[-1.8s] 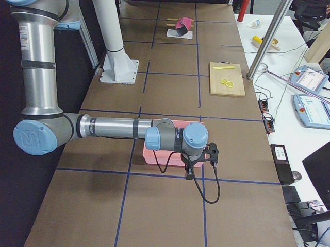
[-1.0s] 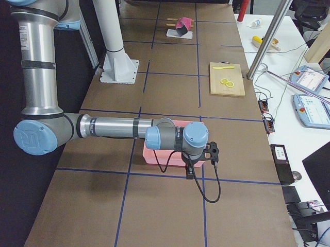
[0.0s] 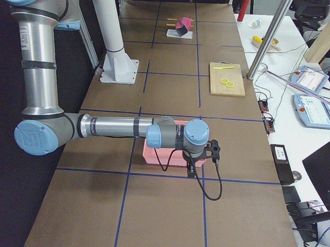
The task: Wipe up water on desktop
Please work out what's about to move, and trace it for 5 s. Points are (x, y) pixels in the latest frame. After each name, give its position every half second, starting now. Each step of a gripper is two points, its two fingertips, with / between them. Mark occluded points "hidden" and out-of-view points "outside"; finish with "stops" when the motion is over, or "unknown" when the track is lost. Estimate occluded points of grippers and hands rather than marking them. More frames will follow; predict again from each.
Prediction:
pink and grey cloth: (183, 26) (183, 26) (183, 26) (183, 26) (183, 26) (183, 24) (183, 22) (185, 18) (189, 14) (192, 9) (194, 10)
robot's left gripper: (191, 4)/(190, 6) (186, 14)/(187, 16) (185, 18)/(185, 19) (185, 19)/(185, 20) (185, 20)/(185, 21) (185, 20)/(185, 21) (185, 18)/(185, 18) (187, 10)/(187, 10) (188, 4)/(188, 4) (193, 2)/(193, 2) (195, 3)/(195, 3)
robot's right gripper: (189, 154)/(190, 173) (189, 154)/(190, 172) (190, 154)/(190, 172) (190, 154)/(190, 172) (190, 154)/(190, 172) (190, 154)/(190, 172) (191, 153)/(192, 171) (191, 151)/(192, 170) (194, 144)/(196, 162) (193, 137)/(197, 155) (195, 131)/(198, 148)

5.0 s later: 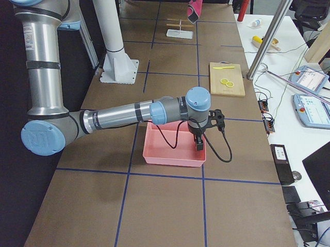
pink and grey cloth: (194, 10) (190, 18) (187, 26) (186, 33) (187, 39) (184, 46) (181, 51) (179, 53) stops
robot's left gripper: (195, 3)/(195, 3) (192, 7)/(192, 8) (185, 19)/(185, 19) (188, 26)/(188, 26) (189, 32)/(189, 32) (186, 39)/(186, 39) (183, 45)/(183, 45) (181, 47)/(181, 47) stops
robot's right gripper: (195, 130)/(198, 147) (198, 109)/(201, 125) (198, 86)/(203, 100) (194, 63)/(199, 76) (180, 51)/(187, 61) (173, 47)/(181, 55) (171, 47)/(180, 54) (171, 47)/(179, 54) (171, 48)/(178, 54) (174, 50)/(176, 51) (175, 51)/(175, 51)

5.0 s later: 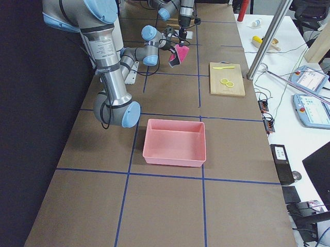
pink and grey cloth: (178, 56) (174, 58) (170, 61) (166, 63) (164, 71) (163, 79) (168, 89) (183, 99) (189, 103) (182, 100) (170, 94)
robot's left gripper: (180, 48)/(181, 48) (183, 43)/(186, 44) (193, 30)/(197, 32) (195, 17)/(197, 20) (192, 7)/(190, 13) (190, 2)/(188, 8) (189, 2)/(187, 8) (189, 1)/(188, 7) (189, 0)/(188, 6) stops
robot's right gripper: (175, 51)/(175, 51) (174, 50)/(175, 50) (168, 50)/(168, 50) (164, 57)/(164, 57) (164, 64)/(164, 64) (161, 74)/(161, 74) (170, 85)/(170, 86) (187, 97)/(187, 98) (195, 105)/(195, 106) (180, 96)/(180, 96) (162, 86)/(162, 86)

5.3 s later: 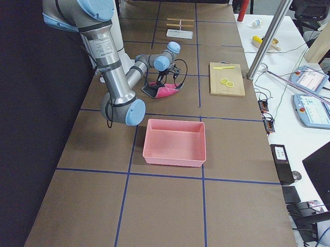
pink and grey cloth: (162, 90) (173, 97) (184, 105) (178, 100) (166, 92) (162, 83) (167, 71) (170, 80) (173, 93) (176, 106) (177, 116)
robot's left gripper: outside/(187, 3) outside outside outside stops
robot's right gripper: (158, 84)/(158, 84) (172, 93)/(172, 93) (184, 103)/(183, 104) (178, 98)/(178, 98) (161, 85)/(161, 85) (156, 75)/(156, 75) (166, 63)/(165, 63) (171, 61)/(171, 61) (176, 71)/(176, 72) (175, 96)/(175, 96) (177, 110)/(177, 110)

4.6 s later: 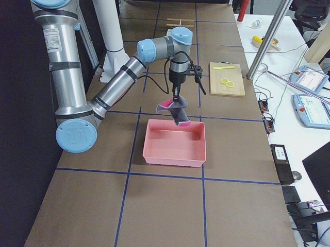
pink and grey cloth: (176, 109) (177, 118) (176, 130) (173, 140) (173, 140) (173, 140) hidden hidden hidden hidden hidden
robot's right gripper: (175, 100)/(175, 100) (177, 111)/(177, 112) (177, 114)/(176, 116) (178, 108)/(177, 120) (181, 116)/(183, 131) (182, 134)/(183, 151) (180, 147)/(180, 165) (181, 154)/(179, 172) stops

